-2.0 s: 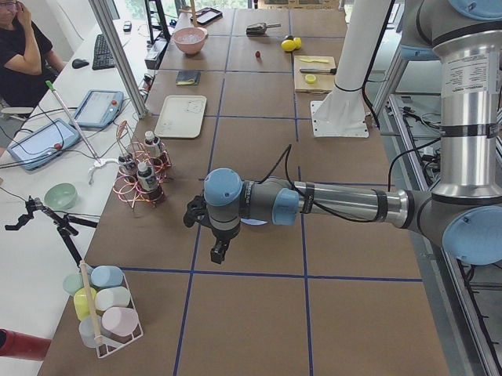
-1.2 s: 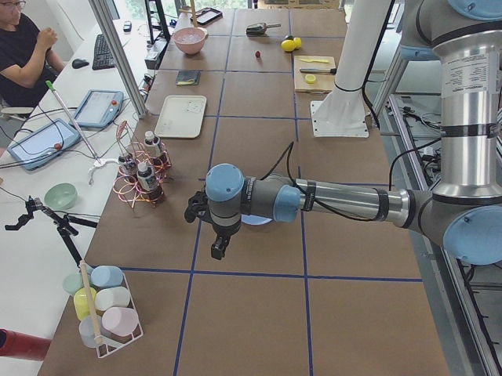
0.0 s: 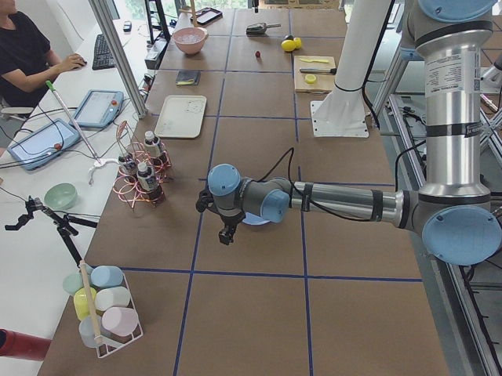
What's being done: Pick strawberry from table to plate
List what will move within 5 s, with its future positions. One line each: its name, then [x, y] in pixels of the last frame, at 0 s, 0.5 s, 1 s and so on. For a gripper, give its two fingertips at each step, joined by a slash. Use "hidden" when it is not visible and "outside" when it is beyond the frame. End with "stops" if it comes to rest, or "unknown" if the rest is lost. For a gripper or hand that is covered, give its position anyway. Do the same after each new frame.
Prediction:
blue plate: [255, 204] [255, 204] [255, 204] [255, 204] [251, 184] [248, 159] [252, 131] [255, 111] stops
left gripper: [224, 244]/[227, 238] [234, 244]/[236, 238] [236, 239]/[238, 233] [238, 233]/[240, 228] [238, 210]/[240, 205] [240, 181]/[241, 176] [246, 149]/[247, 145] [251, 126]/[251, 122] stops
right gripper: [256, 13]/[257, 11] [255, 15]/[257, 13] [255, 15]/[257, 14] [256, 16]/[258, 14] [256, 16]/[258, 14] [256, 16]/[258, 14] [256, 16]/[258, 15] [257, 17]/[258, 15] [257, 18]/[259, 16] [257, 23]/[260, 21] [257, 37]/[259, 35]

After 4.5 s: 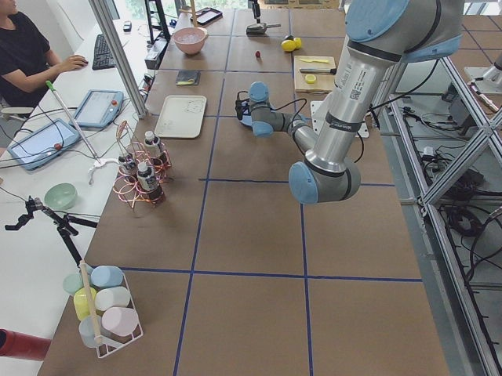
red strawberry: [257, 54] [257, 54] [257, 54] [257, 54] [257, 54] [257, 59] [257, 78] hidden hidden hidden hidden
right gripper: [257, 23]/[260, 22] [257, 38]/[259, 36] [256, 53]/[259, 51] [257, 56]/[259, 54] [257, 57]/[259, 54] [256, 61]/[258, 59] [256, 80]/[259, 78] [257, 96]/[259, 93] [257, 106]/[259, 104] [257, 109]/[259, 107] [256, 113]/[258, 110]

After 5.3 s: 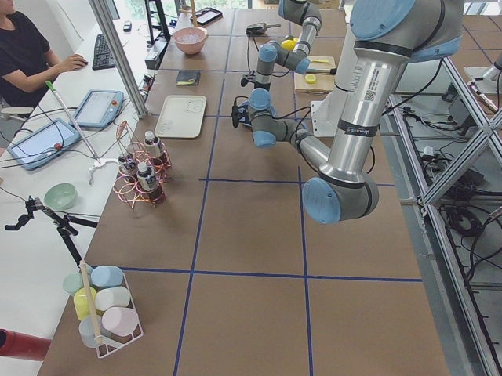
left gripper: [251, 136]/[252, 132] [248, 146]/[249, 142] [245, 157]/[246, 151] [241, 168]/[243, 163] [233, 201]/[235, 195] [224, 233]/[228, 226] [218, 260]/[222, 253] [225, 261]/[228, 254] [227, 259]/[229, 252] [226, 255]/[229, 249] [226, 252]/[228, 246]
right gripper: [256, 114]/[258, 112] [251, 94]/[255, 91] [247, 73]/[252, 70] [243, 54]/[249, 50] outside outside outside outside outside outside outside

